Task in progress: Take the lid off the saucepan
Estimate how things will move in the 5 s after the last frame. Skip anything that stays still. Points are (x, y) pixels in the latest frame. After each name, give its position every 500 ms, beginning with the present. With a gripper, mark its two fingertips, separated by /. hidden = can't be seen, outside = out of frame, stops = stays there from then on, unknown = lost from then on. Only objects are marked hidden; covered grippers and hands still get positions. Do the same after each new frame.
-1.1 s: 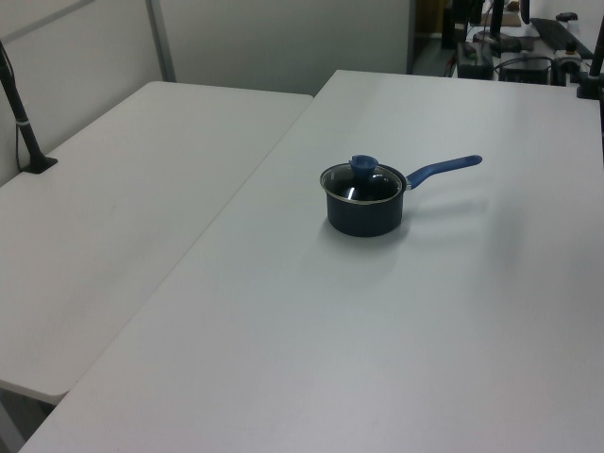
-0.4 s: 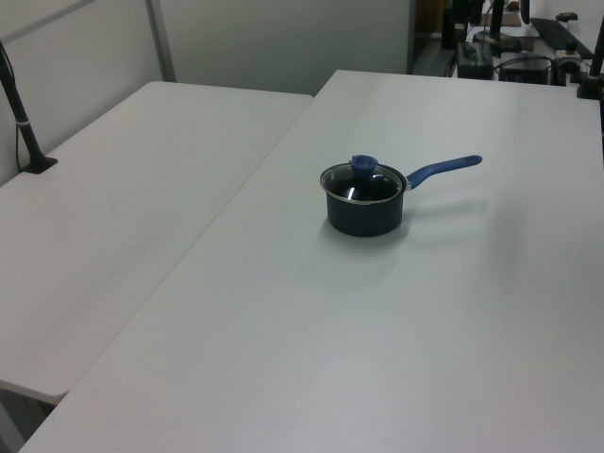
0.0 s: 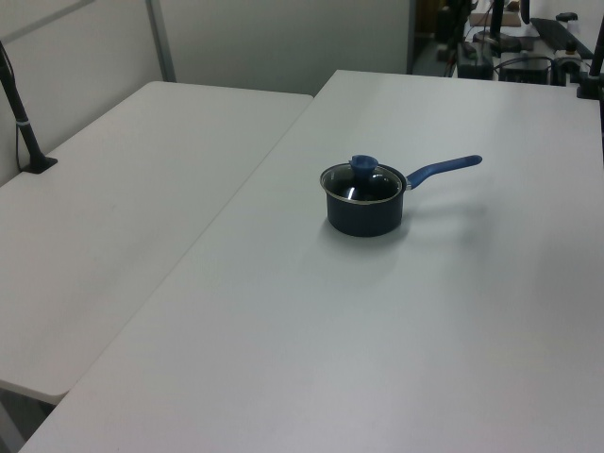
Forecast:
glass lid with blue knob: (361, 180) (361, 180) (362, 181) (362, 181) (358, 180) (375, 146) (445, 118) (463, 165) stops
gripper: (455, 45)/(441, 63) (389, 116)/(368, 134) (375, 158)/(351, 176) (373, 164)/(347, 181) (364, 169)/(346, 180) (378, 138)/(362, 149) (453, 108)/(444, 119) (466, 153)/(460, 167) (467, 97)/(451, 116) (480, 40)/(457, 54) (455, 59)/(439, 76)

